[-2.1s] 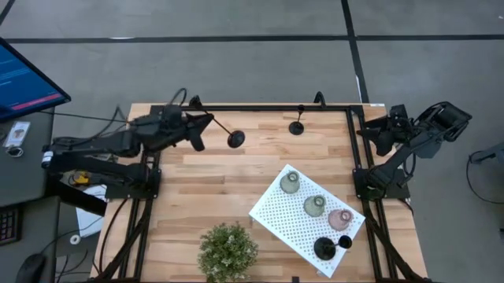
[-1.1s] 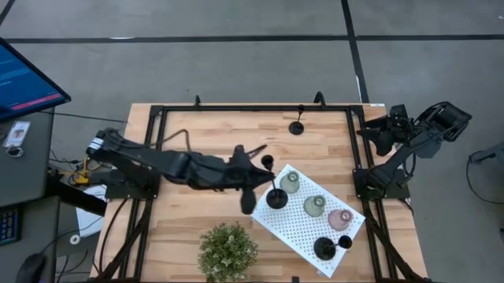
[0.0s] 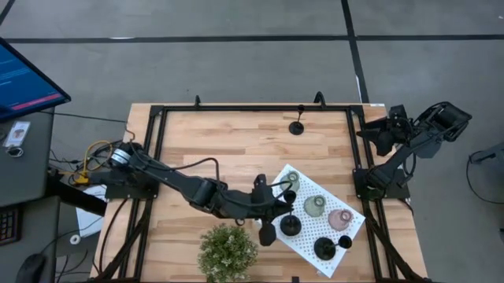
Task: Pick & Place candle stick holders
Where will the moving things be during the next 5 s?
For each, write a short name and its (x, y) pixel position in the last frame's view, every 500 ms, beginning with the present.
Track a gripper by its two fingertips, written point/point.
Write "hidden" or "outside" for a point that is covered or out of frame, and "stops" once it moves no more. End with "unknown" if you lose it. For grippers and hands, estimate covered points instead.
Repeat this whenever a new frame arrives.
tall black candlestick holder: (291, 214) (294, 215) (295, 215) (295, 217) (295, 219) (295, 219) (297, 224) stops
robot's left gripper: (293, 208)/(293, 209) (296, 209)/(296, 210) (297, 210)/(298, 211) (298, 212)/(298, 213) (297, 213)/(297, 215) (298, 212)/(298, 215) (298, 211)/(300, 221) (295, 208)/(296, 225) (254, 174)/(257, 185) (224, 129)/(227, 136) (224, 122)/(227, 129)
robot's right gripper: (357, 132)/(361, 126) (357, 132)/(361, 126) (357, 132)/(361, 126) (357, 133)/(361, 126) (357, 136)/(361, 129) (357, 136)/(361, 129) (357, 140)/(361, 133) (357, 142)/(360, 135) (359, 123)/(364, 115) (385, 78)/(394, 68) (390, 70)/(399, 54)

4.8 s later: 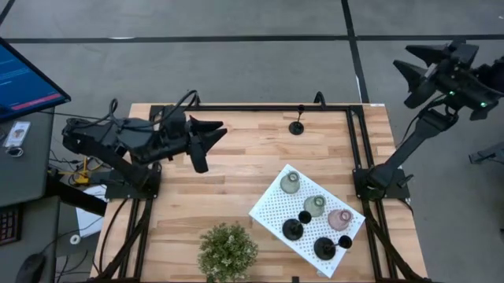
robot's right gripper: (395, 62)/(406, 49) (386, 87)/(389, 69) (388, 156)/(378, 136) (344, 147)/(345, 125) (336, 110)/(347, 98) (315, 129)/(321, 117) (311, 127)/(318, 117) (304, 123)/(311, 115) (299, 122)/(306, 114) (295, 120)/(301, 112) (298, 115)/(299, 114)

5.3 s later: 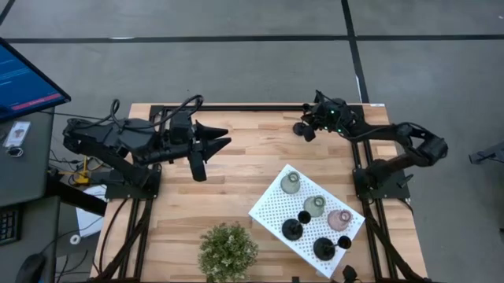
short black candlestick holder: (302, 120) (322, 107) (313, 123) (289, 166) (275, 189) (273, 197) (274, 202) (275, 205) stops
robot's right gripper: (300, 116)/(301, 116) (321, 103)/(321, 103) (318, 118)/(318, 118) (288, 165)/(288, 164) (275, 190)/(275, 189) (272, 198)/(272, 197) (274, 201)/(274, 201) (273, 206)/(273, 206) (272, 207)/(272, 206) (275, 209)/(271, 202) (287, 199)/(281, 183)

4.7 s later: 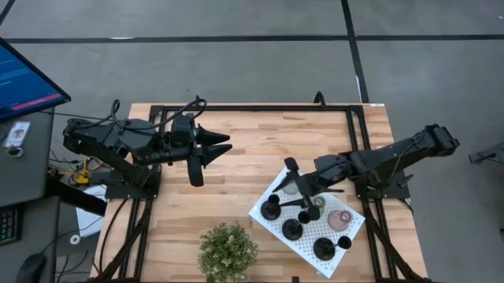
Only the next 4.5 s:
robot's left gripper: (230, 138)/(232, 146) (227, 133)/(229, 141) (209, 132)/(209, 132) (195, 143)/(195, 143) (192, 152)/(192, 152) (197, 161)/(197, 161) (194, 156)/(195, 156) (196, 157)/(196, 158) (198, 159)/(198, 160) (193, 154)/(193, 154)
robot's right gripper: (278, 207)/(272, 194) (301, 178)/(297, 163) (340, 137)/(340, 136) (329, 142)/(329, 142) (321, 150)/(321, 149) stops

